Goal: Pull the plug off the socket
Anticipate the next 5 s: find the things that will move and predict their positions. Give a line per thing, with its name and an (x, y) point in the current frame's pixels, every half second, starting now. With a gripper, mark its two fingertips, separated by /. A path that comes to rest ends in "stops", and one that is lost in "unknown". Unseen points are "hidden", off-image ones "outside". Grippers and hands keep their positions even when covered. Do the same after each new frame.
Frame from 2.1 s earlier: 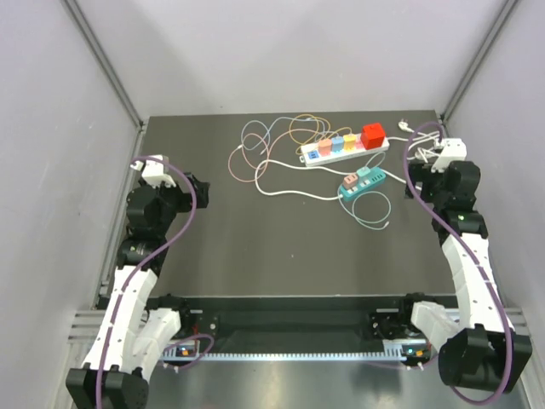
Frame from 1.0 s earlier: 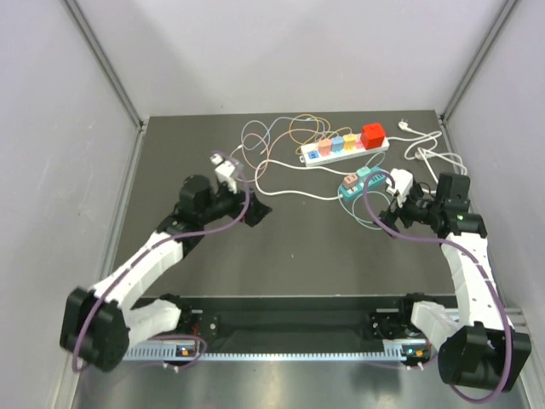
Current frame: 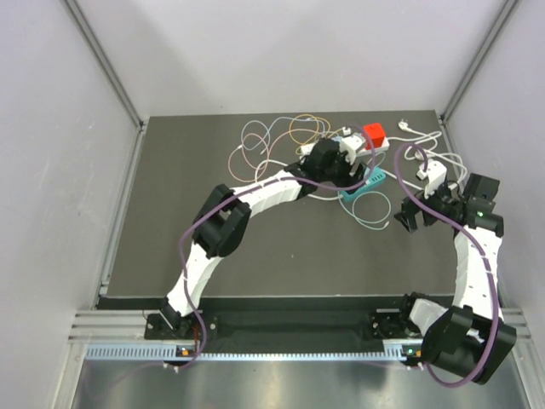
teal power strip: (363, 185) (363, 184) (364, 182) (356, 182) (334, 183) (321, 205) (322, 212) (323, 219) (327, 216) (331, 214) (333, 213)
dusty pink plug adapter: hidden hidden hidden hidden (320, 182) (305, 205) (308, 211) (313, 214) hidden hidden (181, 164)
mint charger with cable: (364, 174) (364, 173) (364, 172) (356, 171) (330, 171) (316, 192) (317, 199) (318, 208) (322, 207) (326, 205) (328, 205)
robot's left gripper: (346, 169)/(362, 182) (340, 178)/(351, 188) (348, 177)/(353, 181) (342, 177)/(348, 181) (314, 180)/(320, 182) (302, 202)/(308, 204) (303, 207)/(309, 210) (308, 213)/(314, 216) (249, 185)/(257, 186) (178, 179)/(183, 175) (178, 158)/(180, 153)
robot's right gripper: (395, 214)/(418, 197) (396, 216)/(418, 199) (396, 216)/(419, 199) (392, 218)/(411, 202) (362, 214)/(375, 205) (335, 190)/(347, 197) (327, 194)/(331, 198) (328, 200)/(331, 203) (333, 199)/(334, 201) (338, 196)/(339, 198) (339, 195)/(341, 198)

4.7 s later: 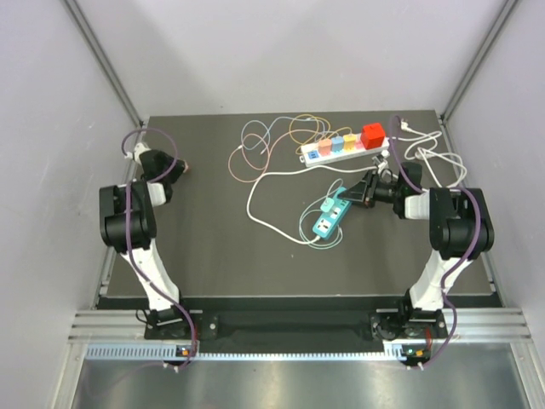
teal power strip: (331, 214) (334, 213) (336, 212) (337, 212) (337, 212) (337, 212) (336, 212) (335, 212) (333, 213) (340, 211) (344, 208)
robot's left gripper: (178, 168)/(182, 163) (170, 164)/(176, 149) (172, 174)/(183, 158) (239, 188)/(257, 188) (303, 208)/(319, 221) (326, 193)/(341, 204) (331, 200)/(340, 206) (332, 200)/(339, 205) (329, 201)/(336, 206) (328, 197)/(335, 202) (310, 187)/(317, 191)
robot's right gripper: (338, 196)/(340, 198) (340, 195)/(341, 197) (341, 195)/(343, 197) (343, 195)/(344, 197) (343, 195)/(345, 197) (343, 195)/(345, 197) (343, 195)/(345, 197) (344, 195)/(345, 197) (343, 198)/(344, 200) (347, 196)/(349, 198) (353, 192)/(355, 194)

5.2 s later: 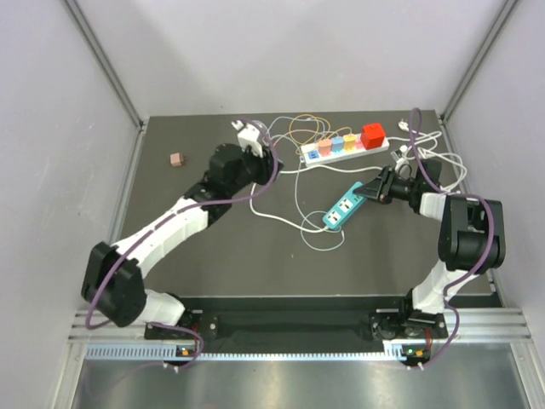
teal power strip: (346, 206) (353, 192) (354, 191) (353, 195) (353, 198) (353, 198) (355, 185) stops
mint charger with cable: hidden (239, 91) (215, 76) hidden hidden hidden hidden (181, 82) (171, 86) (148, 66) hidden
robot's left gripper: (275, 162)/(283, 165) (249, 97)/(259, 103) (198, 63)/(210, 68) (182, 82)/(194, 81) (120, 41)/(132, 35) (88, 13)/(100, 6) (102, 35)/(115, 31) (188, 82)/(198, 83) (170, 78)/(183, 85) (141, 63)/(154, 63) (109, 53)/(121, 50)
robot's right gripper: (354, 191)/(356, 193) (366, 178)/(366, 180) (366, 178)/(367, 179) (366, 181)/(366, 183) (365, 184)/(366, 186) (364, 186)/(365, 188) (367, 172)/(366, 175) stops

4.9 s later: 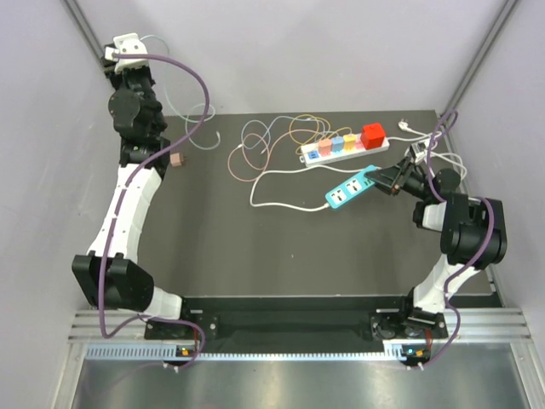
teal power strip: (353, 187) (353, 187) (353, 188) (354, 189) (355, 190) (358, 194) (365, 200) (393, 219) (401, 233) stops
mint charger with cable: hidden hidden hidden (160, 177) (158, 179) (152, 186) (152, 186) hidden hidden (152, 186) (152, 186)
robot's left gripper: (110, 50)/(123, 47) (137, 104)/(147, 102) (156, 154)/(163, 151) (153, 179)/(167, 169) (145, 166)/(165, 150) (141, 161)/(160, 143) (175, 164)/(189, 148) (199, 178)/(214, 169) (219, 183)/(235, 179) (248, 178)/(267, 187) (291, 173)/(308, 186)
robot's right gripper: (365, 174)/(365, 176) (366, 174)/(365, 176) (366, 175)/(366, 177) (367, 176)/(366, 178) (368, 177)/(367, 179) (369, 180)/(370, 182) (375, 185)/(377, 188) (405, 206)/(408, 208) (409, 219)/(422, 222) (403, 213)/(421, 208) (374, 210)/(388, 190)

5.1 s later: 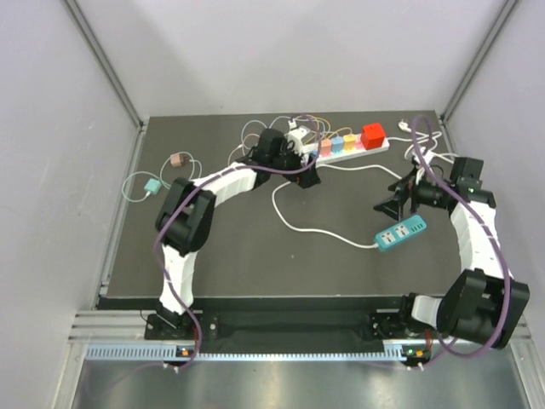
white power strip with colourful plugs: (345, 150) (345, 149) (344, 148) (344, 148) (345, 149) (348, 150) (327, 157) (298, 169) (273, 189) (264, 202) (255, 206)
red cube adapter: (372, 135) (373, 137) (372, 137) (372, 137) (372, 136) (375, 134) (352, 136) (320, 145) (291, 160) (279, 169) (268, 172)
robot's left gripper: (302, 169)/(319, 180) (309, 156)/(328, 164) (312, 144)/(329, 154) (313, 140)/(324, 149) (319, 141)/(325, 147) (326, 144)/(330, 149) (319, 151)/(324, 156) (274, 170)/(280, 174) (252, 198)/(259, 202) (247, 214)/(254, 216) (232, 217)/(240, 219)
robot's right gripper: (374, 206)/(387, 188) (372, 205)/(383, 190) (377, 205)/(388, 191) (381, 210)/(391, 196) (383, 209)/(393, 196) (385, 209)/(395, 196) (388, 209)/(397, 196) (388, 210)/(397, 194) (373, 214)/(377, 195) (343, 213)/(353, 190) (303, 200)/(315, 179)

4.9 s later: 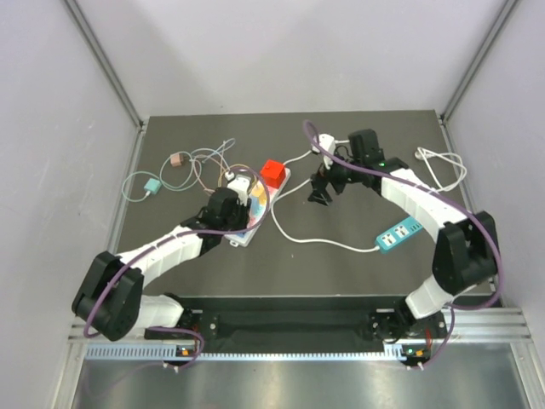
white power strip with colourful plugs: (258, 206) (256, 207) (272, 213) (274, 216) (274, 216) (274, 216) (274, 216) (276, 216) (279, 213) (285, 210) (290, 210)
red cube adapter: (272, 173) (269, 174) (289, 183) (293, 187) (294, 188) (294, 188) (294, 188) (294, 187) (297, 183) (305, 181) hidden
robot's left gripper: (239, 217)/(247, 219) (234, 216)/(242, 220) (253, 225)/(260, 230) (255, 226)/(262, 231) (255, 226)/(262, 231) (255, 226)/(262, 231) (256, 224)/(270, 236) (259, 225)/(265, 230) (262, 222)/(269, 227) (268, 219)/(274, 224) (273, 218)/(279, 223)
robot's right gripper: (308, 199)/(319, 177) (301, 198)/(313, 177) (300, 195)/(312, 173) (294, 195)/(308, 175) (288, 202)/(302, 181) (290, 196)/(299, 184) (290, 196)/(299, 184) (290, 196)/(299, 184) (293, 193)/(302, 181) (300, 189)/(309, 179) (294, 188)/(304, 175)

